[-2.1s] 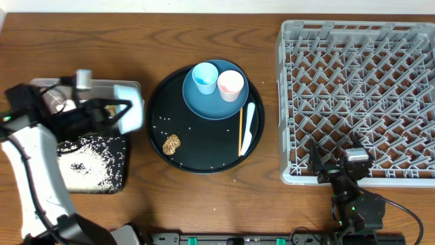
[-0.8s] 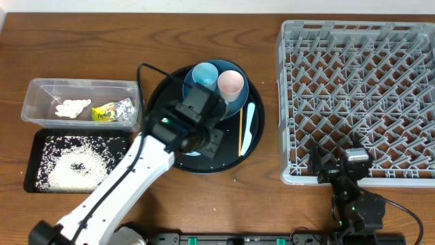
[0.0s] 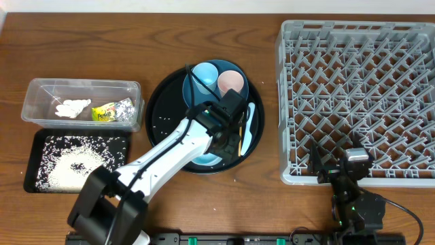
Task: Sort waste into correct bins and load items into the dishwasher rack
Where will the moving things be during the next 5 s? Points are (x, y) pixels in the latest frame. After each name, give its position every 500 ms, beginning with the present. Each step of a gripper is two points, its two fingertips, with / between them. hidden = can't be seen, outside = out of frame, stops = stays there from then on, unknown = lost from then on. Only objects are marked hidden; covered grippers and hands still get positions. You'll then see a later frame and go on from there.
robot's left gripper: (220, 147)/(225, 149) (216, 142)/(228, 147) (177, 127)/(196, 130) (141, 129)/(172, 128) (152, 141)/(172, 141) (159, 140)/(178, 140) (161, 145)/(181, 145) (162, 146)/(181, 146) (166, 146)/(178, 146) (165, 142)/(177, 142) (136, 135)/(148, 133)

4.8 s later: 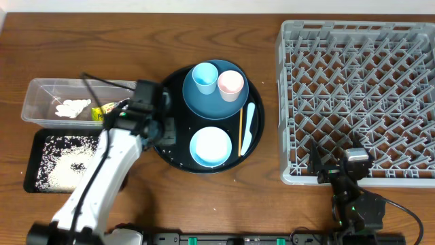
robot's left gripper: (156, 134)/(168, 134) (99, 150)/(110, 143) (59, 170)/(66, 159) (53, 174)/(61, 160) (50, 170)/(64, 145) (90, 137)/(112, 116) (142, 142)/(168, 129) (173, 154)/(195, 149) (172, 159)/(202, 150) (141, 164)/(171, 150) (68, 195)/(94, 163)

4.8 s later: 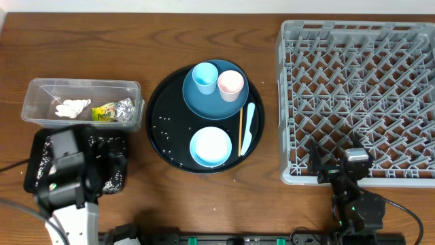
robot's left gripper: (81, 186)/(110, 158) (66, 196)/(93, 164) stops
robot's right gripper: (313, 141)/(350, 137) (313, 141)/(350, 137) (313, 141)/(350, 137) (304, 151)/(337, 146) (305, 138)/(340, 132) (277, 113)/(294, 111) (227, 137)/(245, 131) (221, 145)/(237, 139) (226, 150)/(237, 147) (228, 149)/(233, 149) (230, 149)/(230, 149)

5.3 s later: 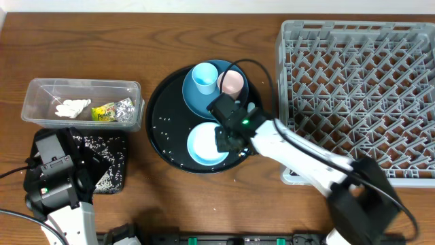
light blue bowl: (209, 144) (281, 143) (365, 152) (406, 161) (406, 157) (406, 144) (399, 136) (390, 129) (379, 124) (372, 120) (348, 114)
robot's right gripper: (228, 141)/(228, 141) (296, 143)/(296, 143) (404, 163)/(404, 163) outside outside outside (434, 131)/(434, 131) (422, 119)/(422, 119) (407, 112)/(407, 112) (391, 97)/(391, 97) (369, 89)/(369, 89)

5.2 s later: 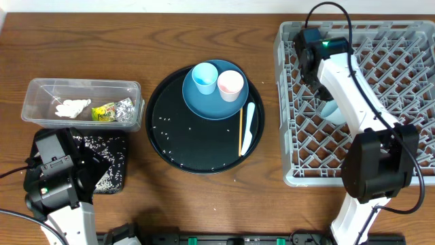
light blue bowl: (337, 111) (326, 112) (315, 114) (315, 113) (314, 114) (314, 113) (313, 111) (313, 109) stops
robot's right gripper: (353, 88)/(353, 88) (337, 84)/(339, 83) (288, 97)/(307, 93) (284, 90)/(300, 89) (273, 115)/(290, 114) (281, 116)/(287, 116) (284, 110)/(284, 110) (286, 108)/(286, 108) (286, 99)/(296, 99) (275, 84)/(286, 84) (254, 85)/(263, 84)

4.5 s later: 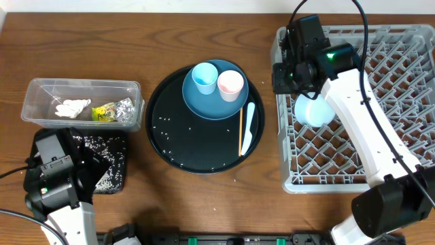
robot's left gripper: (65, 196)/(92, 164) (65, 196)/(92, 164) (65, 196)/(92, 164) (65, 196)/(92, 164) (65, 196)/(92, 165) (62, 187)/(87, 155) (108, 136)/(126, 117) (185, 111)/(206, 105) (207, 106)/(230, 101) (203, 108)/(225, 103) (183, 111)/(206, 103)
robot's right gripper: (275, 84)/(286, 84) (254, 85)/(263, 84) (238, 130)/(248, 129) (231, 137)/(241, 136) (238, 151)/(247, 150) (233, 162)/(246, 160) (234, 161)/(244, 160) (255, 136)/(274, 135) (280, 134)/(301, 135) (284, 138)/(305, 138) (286, 142)/(307, 142)

